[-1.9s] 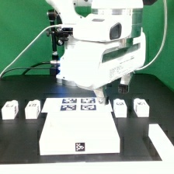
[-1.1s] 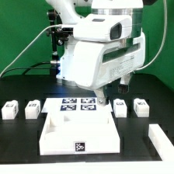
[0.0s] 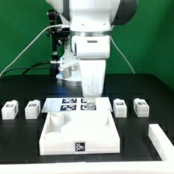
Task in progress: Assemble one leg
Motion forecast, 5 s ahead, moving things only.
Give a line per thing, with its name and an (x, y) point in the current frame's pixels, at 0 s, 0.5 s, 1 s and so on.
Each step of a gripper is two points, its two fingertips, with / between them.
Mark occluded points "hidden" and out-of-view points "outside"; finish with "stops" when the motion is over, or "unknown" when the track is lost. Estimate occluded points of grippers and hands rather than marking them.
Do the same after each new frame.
white square tabletop: (80, 132) (80, 132) (80, 132) (78, 132) (78, 131) (94, 138) (111, 145) (117, 146) (119, 146) (120, 146) (120, 146)
gripper: (91, 107)/(89, 97) (80, 122)/(80, 111) (80, 121)/(80, 115) (80, 118)/(80, 117) (80, 118)/(80, 117) (91, 124)/(91, 123) (108, 132)/(108, 131) (115, 132)/(115, 131) (116, 136)/(113, 128) (116, 139)/(112, 126) (115, 138)/(111, 125)

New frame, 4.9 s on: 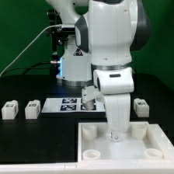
white table leg: (141, 108) (141, 108) (141, 108) (141, 108) (141, 108) (141, 108) (141, 108) (142, 108) (143, 108) (143, 105) (142, 99)
gripper: (116, 139)/(112, 126) (116, 117)/(116, 107) (137, 107)/(156, 100) (137, 107)/(163, 103) (137, 105)/(163, 102) (136, 102)/(161, 100) (136, 102)/(159, 100) (134, 107)/(156, 106) (137, 107)/(152, 106) (140, 107)/(149, 106) (138, 100)/(148, 99)

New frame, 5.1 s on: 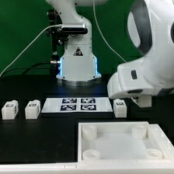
white table leg: (142, 98) (139, 96) (137, 94) (141, 95) (138, 103) (149, 116) (158, 129) (158, 130) (155, 134) (154, 136) (154, 136)
gripper: (136, 95)/(147, 94) (136, 79)/(148, 78) (131, 90)/(143, 88) (131, 90)/(145, 89) (128, 96)/(143, 94) (142, 117)/(157, 114) (150, 127)/(166, 124) (149, 124)/(164, 122) (145, 130)/(160, 128) (145, 133)/(160, 131) (136, 136)/(168, 130)

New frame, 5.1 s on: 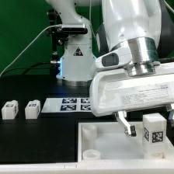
gripper: (135, 136)/(169, 130) (135, 136)/(169, 130) (138, 120)/(172, 113) (140, 125)/(172, 116) (136, 125)/(170, 116) (133, 128)/(168, 119) (143, 125)/(159, 122) (145, 125)/(163, 124) (146, 123)/(160, 129) (149, 121)/(154, 128) (143, 122)/(167, 134)

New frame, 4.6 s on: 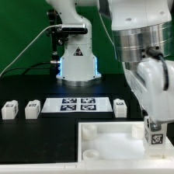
gripper: (149, 121)/(154, 128) (145, 123)/(172, 133) (140, 127)/outside (142, 128)/(172, 126) (147, 127)/(163, 130) (150, 124)/(156, 131) (149, 123)/(159, 134) (143, 123)/outside (139, 131)/outside (149, 129)/(167, 130) (146, 128)/(159, 133)

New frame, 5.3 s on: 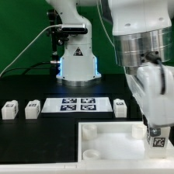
gripper: (150, 126)/(154, 133) (151, 126)/(153, 133) (145, 123)/(172, 134) (139, 131)/outside (148, 132)/(166, 134) (151, 131)/(163, 137) (158, 131)/(161, 139) (147, 129)/(172, 140) (139, 132)/outside (142, 133)/(172, 133) (145, 131)/(160, 136)

